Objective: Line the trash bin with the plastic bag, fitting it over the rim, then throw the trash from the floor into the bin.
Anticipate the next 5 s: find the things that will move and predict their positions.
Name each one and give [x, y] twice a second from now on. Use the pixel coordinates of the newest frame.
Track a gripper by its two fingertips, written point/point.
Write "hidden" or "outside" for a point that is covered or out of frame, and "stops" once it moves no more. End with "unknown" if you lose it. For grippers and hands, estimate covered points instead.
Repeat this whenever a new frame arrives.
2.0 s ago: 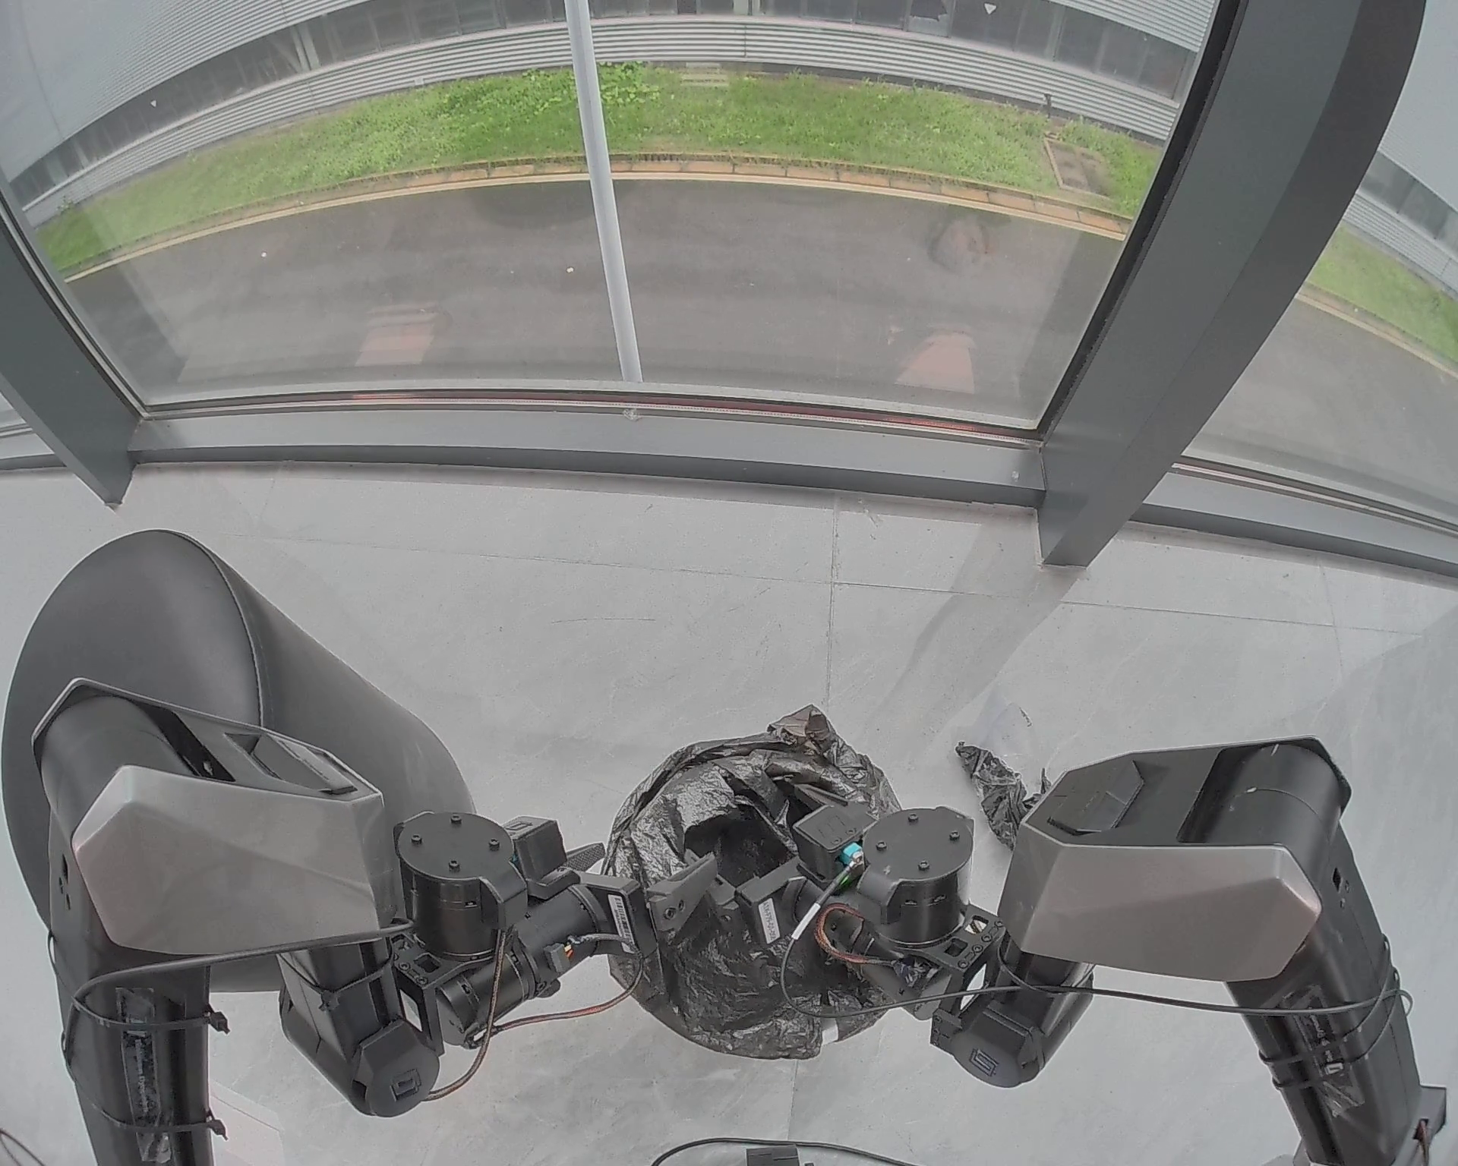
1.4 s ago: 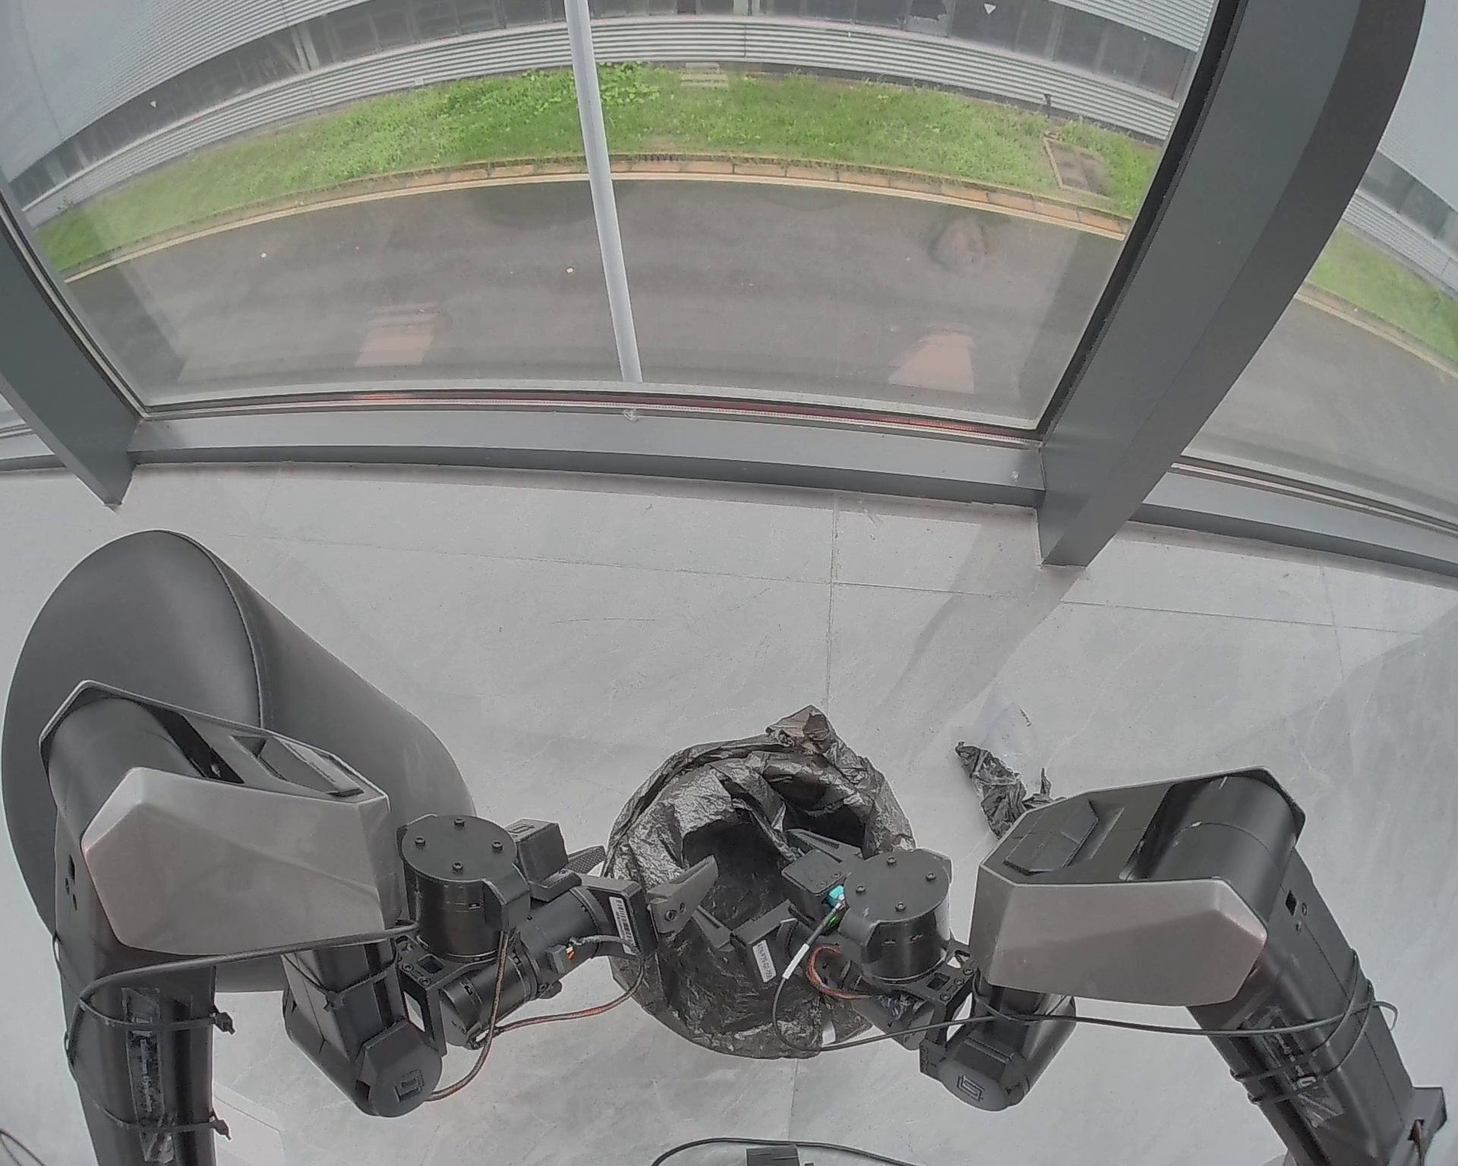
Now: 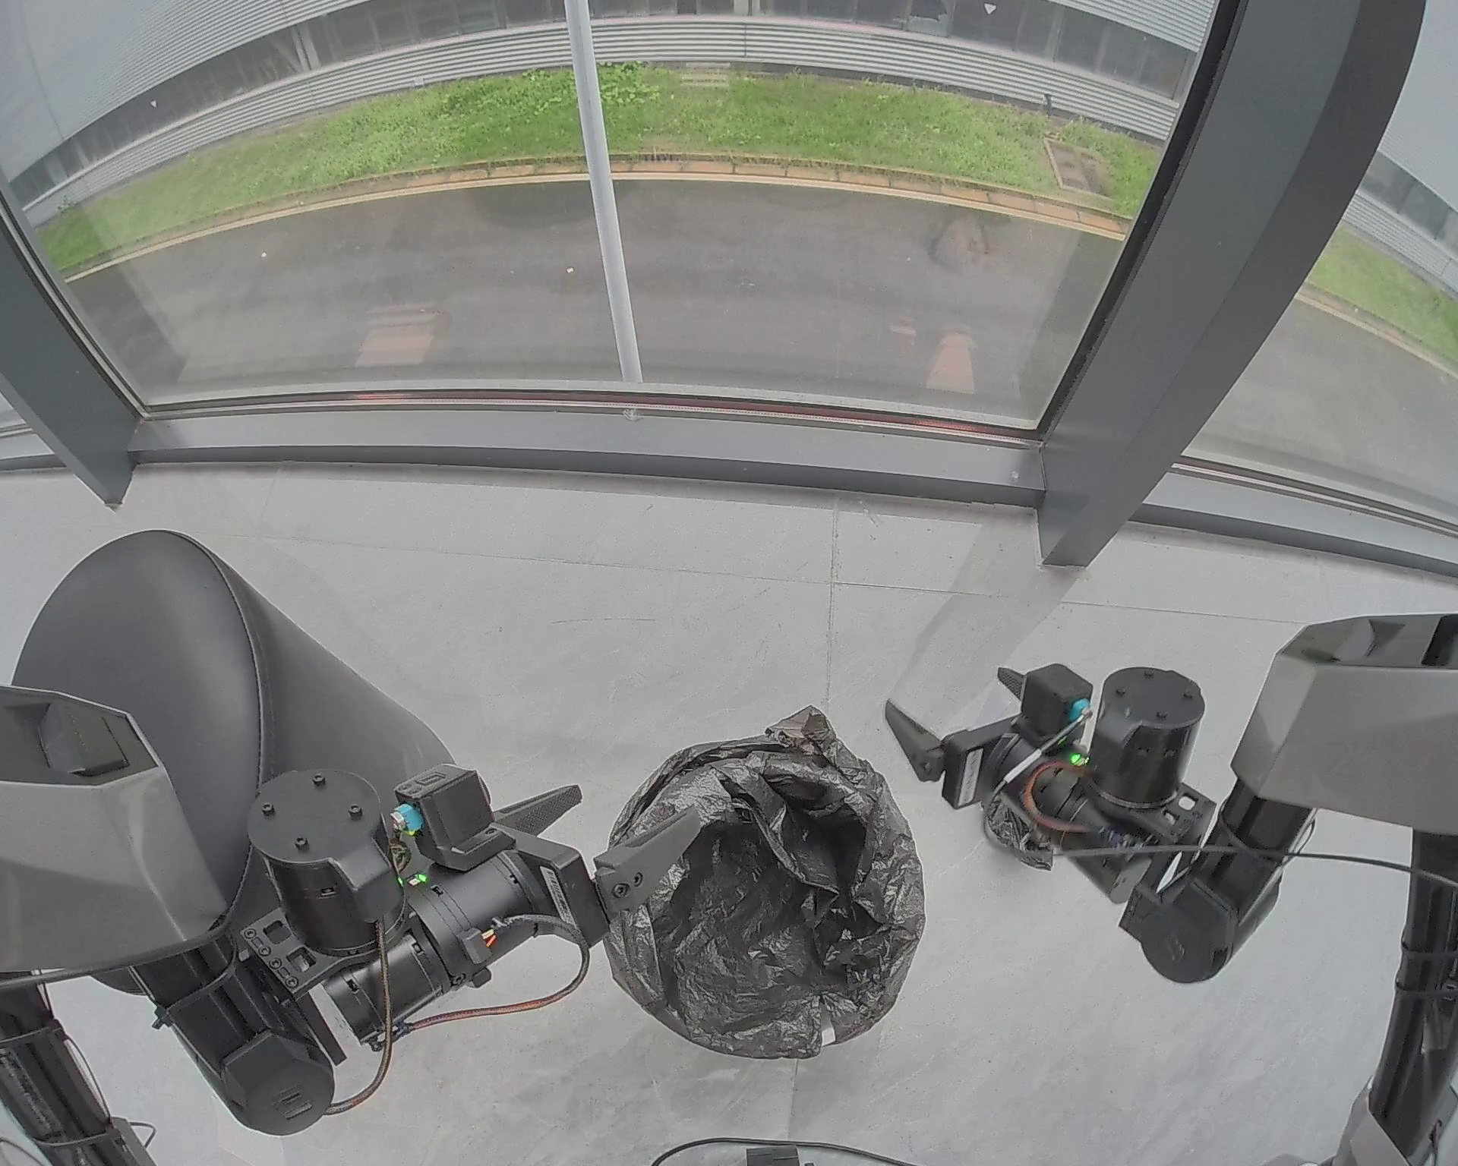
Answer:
small crumpled black plastic bag: [1018, 809] [1018, 809] [1018, 809] [1018, 809] [1018, 809] [1018, 809] [1018, 809] [1023, 806] [1024, 761] [951, 756] [846, 820]
translucent white plastic wrapper: [1002, 745] [1002, 745] [1002, 745] [1002, 745] [1002, 745] [1002, 745] [1002, 745] [1018, 738] [1028, 683] [953, 650] [834, 697]
robot's left gripper: [584, 805]/[694, 828] [577, 819]/[686, 843] [581, 829]/[690, 855] [583, 837]/[692, 863] [586, 841]/[694, 867] stops
robot's right gripper: [893, 708]/[999, 678] [970, 691]/[1061, 684] [981, 722]/[1067, 722] [985, 692]/[1069, 691] [989, 724]/[1070, 724] [992, 733]/[1071, 733] [987, 737]/[1065, 737] [1025, 737]/[1029, 737] [1033, 713]/[1037, 713] [975, 652]/[980, 652] [839, 706]/[845, 705]

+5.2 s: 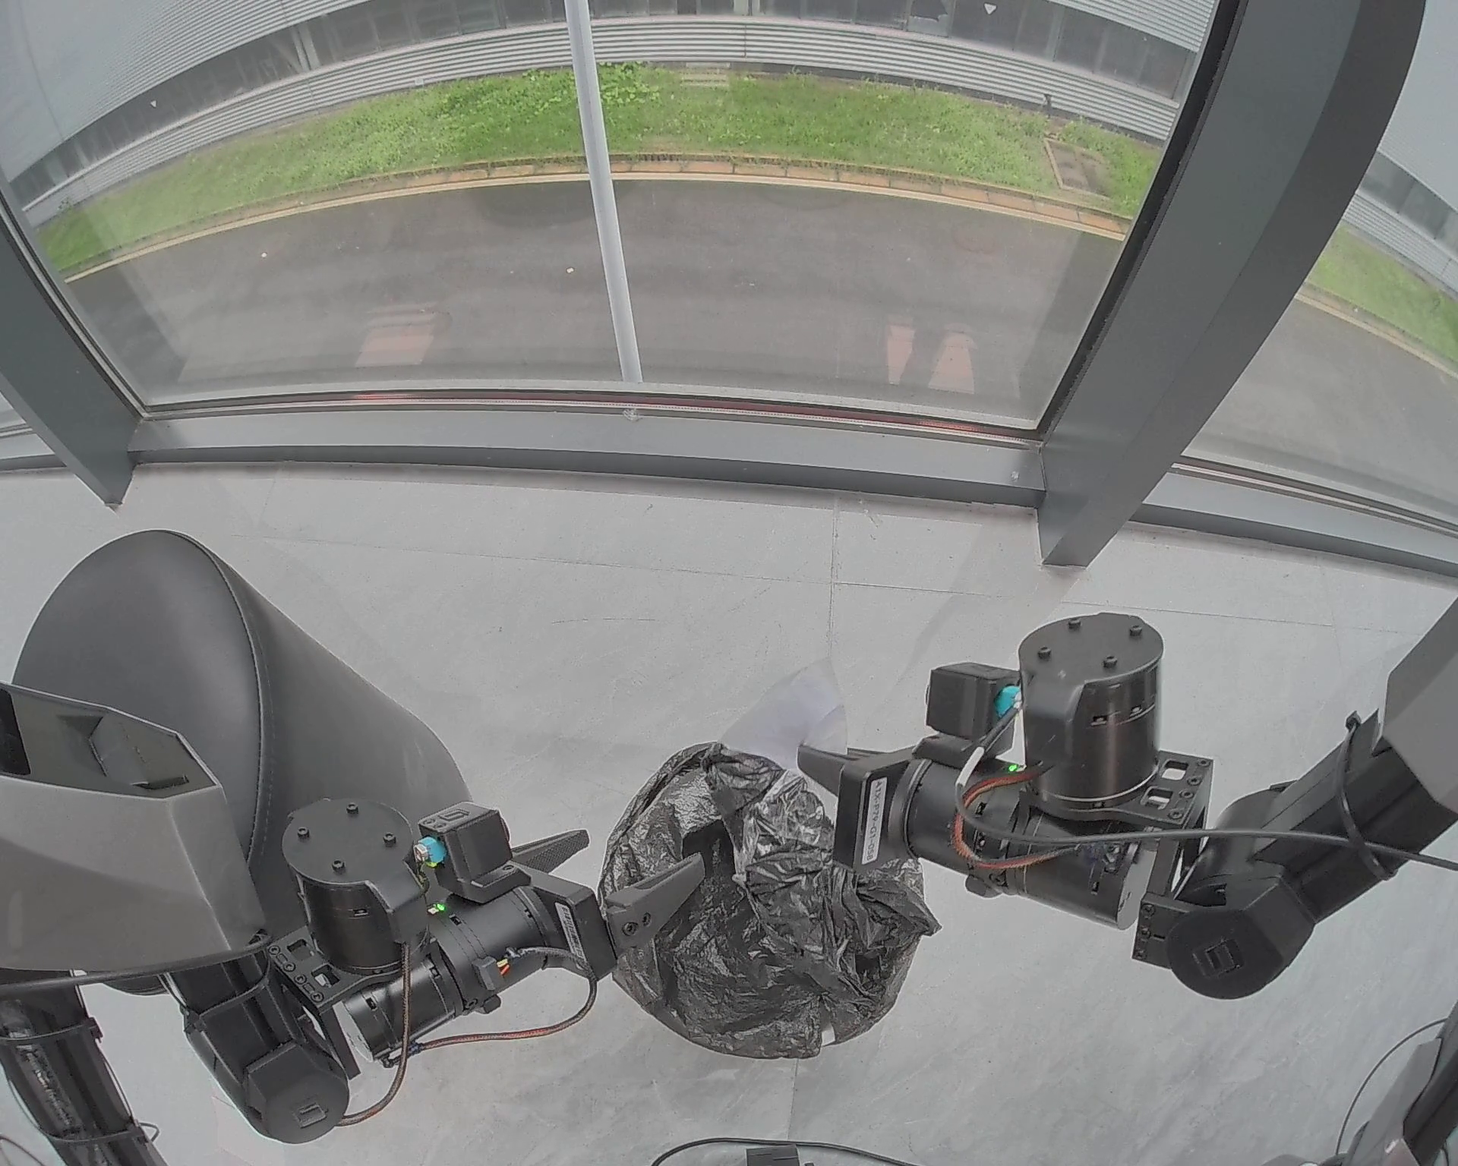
small crumpled black plastic bag: [809, 856] [788, 918] [788, 934] [778, 934] [768, 933] [764, 935] [764, 939] stops
translucent white plastic wrapper: [791, 733] [763, 804] [763, 831] [748, 846] [730, 859] [721, 864] [724, 873] [727, 879] [732, 874] stops
robot's left gripper: [590, 849]/[698, 874] [590, 849]/[698, 874] [590, 849]/[698, 875] [589, 847]/[697, 872] [550, 806]/[662, 836] [486, 821]/[603, 856] [458, 826]/[576, 864] [342, 763]/[464, 803] [219, 832]/[330, 895] [39, 826]/[121, 847] [58, 913]/[145, 933]
robot's right gripper: [808, 755]/[814, 753] [778, 824]/[784, 822] [777, 851]/[783, 849] [718, 863]/[828, 826] [670, 873]/[780, 838] [636, 900]/[741, 864] [639, 914]/[741, 886] [648, 917]/[749, 895] [651, 901]/[755, 881] [634, 896]/[746, 871] [646, 892]/[751, 866]

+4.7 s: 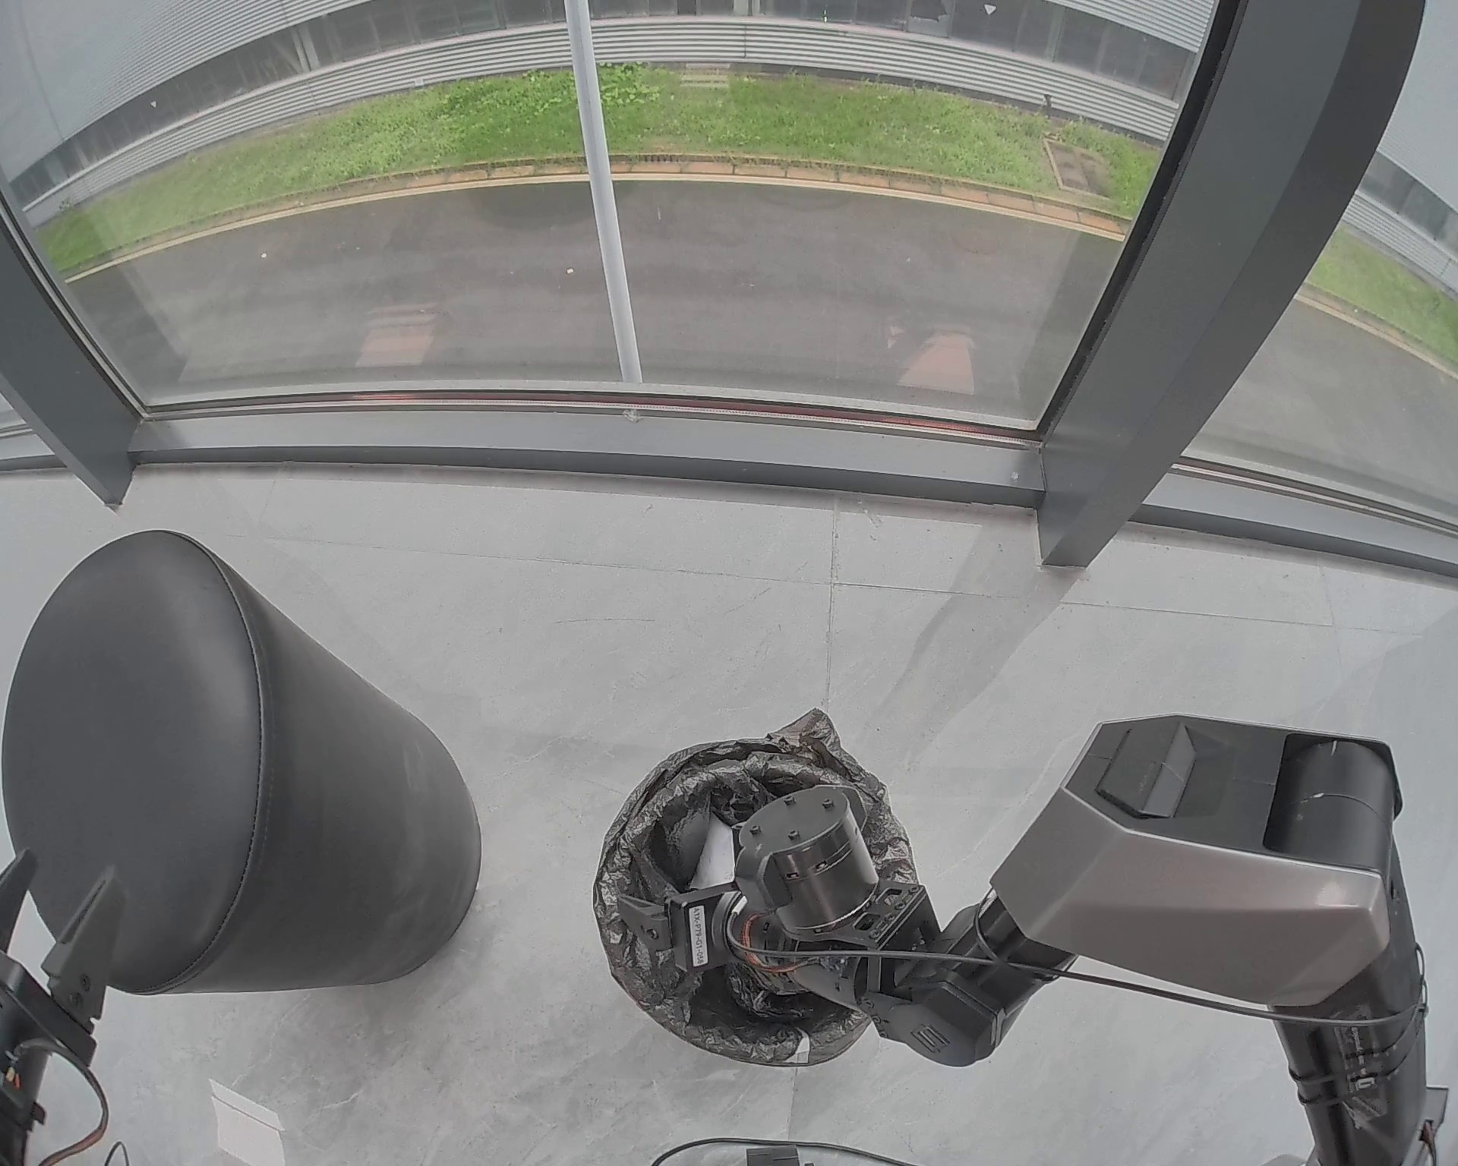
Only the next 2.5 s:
robot's left gripper: [41, 858]/[124, 878] [55, 921]/[141, 939] [48, 963]/[137, 977] [25, 977]/[119, 990] [45, 980]/[137, 1001] [55, 983]/[147, 1009]
robot's right gripper: [628, 899]/[738, 873] [655, 896]/[759, 872] [656, 868]/[761, 847] [655, 756]/[781, 715] [896, 599]/[1028, 549] [1105, 574]/[1221, 538]

